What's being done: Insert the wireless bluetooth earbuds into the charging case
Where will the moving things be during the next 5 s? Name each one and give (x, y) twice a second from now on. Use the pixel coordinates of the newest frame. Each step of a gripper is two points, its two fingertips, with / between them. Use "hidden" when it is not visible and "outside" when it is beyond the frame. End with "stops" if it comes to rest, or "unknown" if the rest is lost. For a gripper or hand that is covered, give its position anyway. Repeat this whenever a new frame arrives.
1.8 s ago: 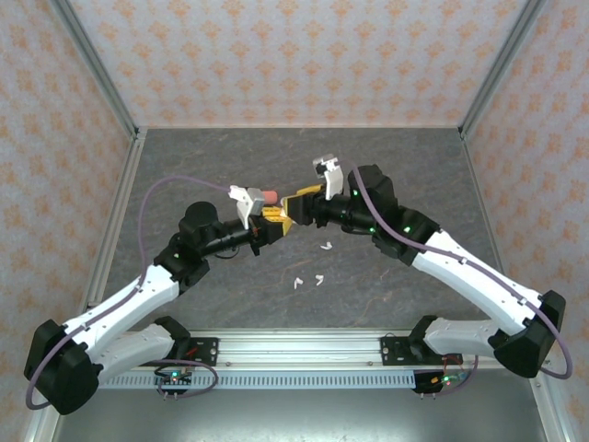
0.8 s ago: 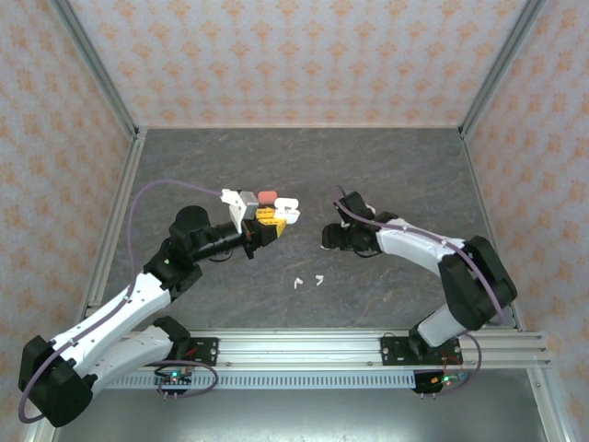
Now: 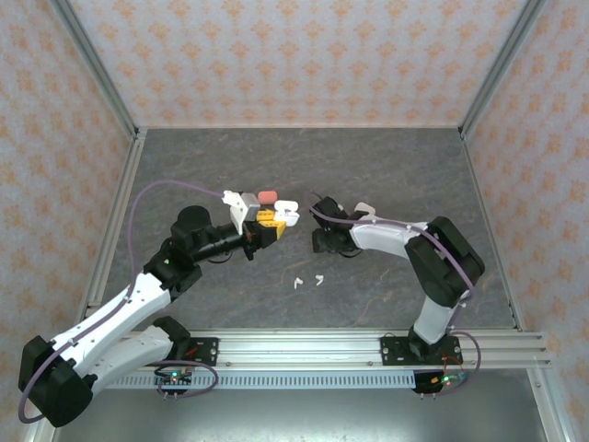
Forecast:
white charging case: (286, 214) (286, 215) (285, 215) (285, 215) (285, 213) (291, 206) (301, 197) stops
white earbud: hidden hidden (331, 249) (331, 247) (331, 246) hidden (319, 187) (308, 192) (307, 193) stops
robot's left gripper: (282, 219)/(284, 222) (281, 220)/(284, 224) (281, 221)/(284, 225) (280, 220)/(283, 224) (280, 220)/(283, 223) (287, 212)/(290, 215) (297, 203)/(299, 206) stops
robot's right gripper: (321, 243)/(339, 242) (329, 251)/(348, 250) (328, 240)/(345, 241) (328, 242)/(338, 242) (330, 239)/(337, 239) (338, 195)/(344, 193) (319, 186)/(325, 180) (311, 187)/(317, 181) (310, 190)/(316, 184) (307, 194)/(313, 188) (304, 198)/(310, 191)

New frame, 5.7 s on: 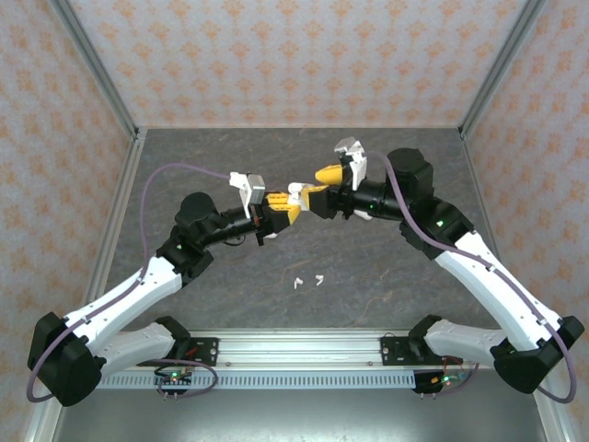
white charging case: (300, 197) (300, 198) (300, 198) (300, 203) (286, 222) (273, 249) (268, 259) stops
robot's left gripper: (297, 202)/(299, 206) (296, 203)/(298, 207) (296, 203)/(298, 207) (295, 205)/(298, 209) (283, 224)/(286, 225) (269, 253)/(273, 253) (262, 260)/(271, 260) (247, 254)/(267, 253) (232, 211)/(257, 213) stops
robot's right gripper: (303, 191)/(316, 177) (301, 195)/(317, 180) (298, 206)/(307, 193) (306, 206)/(317, 189) (329, 195)/(357, 190) (334, 197)/(365, 197) (338, 198)/(369, 198) (361, 200)/(392, 203) (352, 198)/(379, 200) (348, 204)/(371, 205) (349, 215)/(369, 214)

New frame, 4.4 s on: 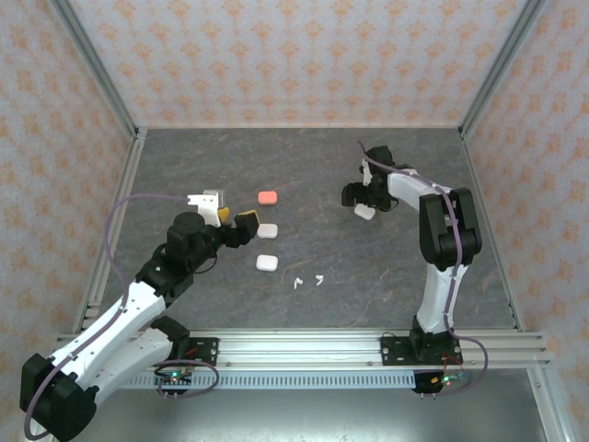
white charging case: (364, 211) (364, 212) (363, 214) (356, 211) (347, 207) (336, 205) (318, 211) (317, 210) (317, 208) (309, 208) (302, 208)
robot's left gripper: (229, 210)/(254, 212) (229, 210)/(255, 213) (230, 212)/(256, 214) (237, 208)/(264, 209) (268, 193)/(288, 195) (286, 187)/(301, 192) (295, 192)/(306, 198) (306, 203)/(314, 209) (310, 209)/(315, 213) (310, 209)/(313, 211) (297, 210)/(299, 214)
robot's right gripper: (347, 202)/(372, 203) (350, 212)/(370, 212) (353, 217)/(367, 216) (355, 220)/(366, 218) (354, 206)/(366, 204) (332, 212)/(343, 204) (318, 219)/(327, 207) (315, 217)/(324, 206) (312, 217)/(321, 205) (306, 222)/(327, 195) (320, 199)/(338, 177)

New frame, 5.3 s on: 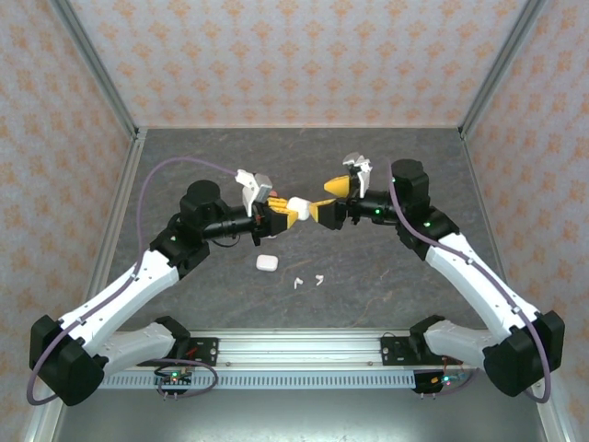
white charging case: (298, 208) (294, 207) (289, 205) (284, 204) (276, 204) (269, 205) (267, 205) (267, 205) (271, 206) (278, 208) (283, 210)
white earbud: (297, 283) (297, 283) (297, 283) (297, 283) (297, 283) (297, 283) (298, 280) (298, 276) (294, 253) (287, 220) (281, 206)
robot's left gripper: (294, 208)/(296, 212) (294, 205)/(296, 209) (292, 208)/(294, 212) (280, 207)/(282, 211) (265, 210)/(268, 215) (262, 210)/(266, 214) (262, 210)/(266, 214) (262, 209)/(265, 213) (266, 211)/(269, 216) (276, 212)/(278, 217) (278, 214)/(280, 218)
robot's right gripper: (311, 207)/(325, 187) (305, 207)/(320, 190) (307, 194)/(322, 178) (317, 206)/(333, 195) (302, 273)/(317, 264) (290, 277)/(300, 270) (294, 282)/(301, 276) (299, 278)/(302, 276) (301, 226)/(305, 223) (296, 200)/(299, 196) (284, 203)/(287, 198)

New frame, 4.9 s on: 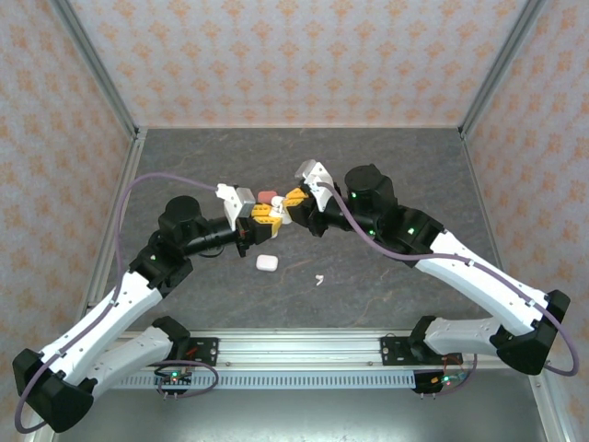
white charging case: (283, 210) (283, 210) (284, 209) (283, 208) (278, 206) (270, 197) (270, 197) (270, 198) (271, 199) (276, 202) (287, 208)
white earbud: (282, 205) (279, 209) (278, 210) (278, 207) (273, 205) (264, 197) (264, 197) (265, 198) (265, 199) (270, 201) (282, 207)
white earbud: (319, 279) (319, 279) (319, 279) (319, 279) (319, 279) (319, 279) (319, 279) (317, 281) hidden hidden (319, 197)
robot's left gripper: (278, 214)/(280, 218) (279, 214)/(281, 218) (279, 215)/(282, 219) (280, 211)/(282, 215) (270, 207)/(273, 211) (265, 202)/(268, 207) (265, 202)/(268, 207) (265, 204)/(269, 208) (265, 203)/(269, 208) (269, 204)/(272, 208) (283, 214)/(285, 218)
robot's right gripper: (285, 203)/(288, 198) (280, 204)/(283, 200) (277, 211)/(282, 201) (282, 210)/(295, 189) (311, 215)/(329, 202) (314, 257)/(330, 254) (314, 277)/(328, 276) (312, 278)/(322, 277) (315, 273)/(321, 272) (322, 238)/(328, 235) (323, 205)/(329, 200)

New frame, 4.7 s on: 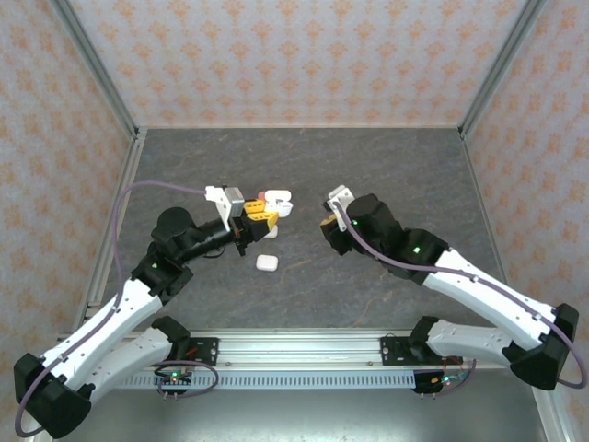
white charging case: (279, 203) (292, 211) (294, 212) (294, 212) (295, 213) stops
white earbud: (273, 203) (286, 210) (288, 211) (288, 211) (289, 212) (290, 212) (291, 212) (292, 212) (292, 212) (291, 211) hidden
white earbud: hidden (318, 198) (301, 206) (299, 210) (300, 212) (300, 212) (302, 210) (303, 210) (302, 212) hidden hidden
robot's left gripper: (273, 208)/(276, 212) (287, 215)/(289, 219) (289, 216)/(291, 220) stops
robot's right gripper: (325, 223)/(331, 219) (318, 199)/(323, 193) (305, 203)/(310, 197) (304, 208)/(308, 201) (303, 213)/(308, 206) (301, 216)/(307, 206) (299, 218)/(306, 206) (299, 211)/(311, 192) (310, 204)/(333, 178) (292, 218)/(305, 201) (299, 225)/(309, 205)

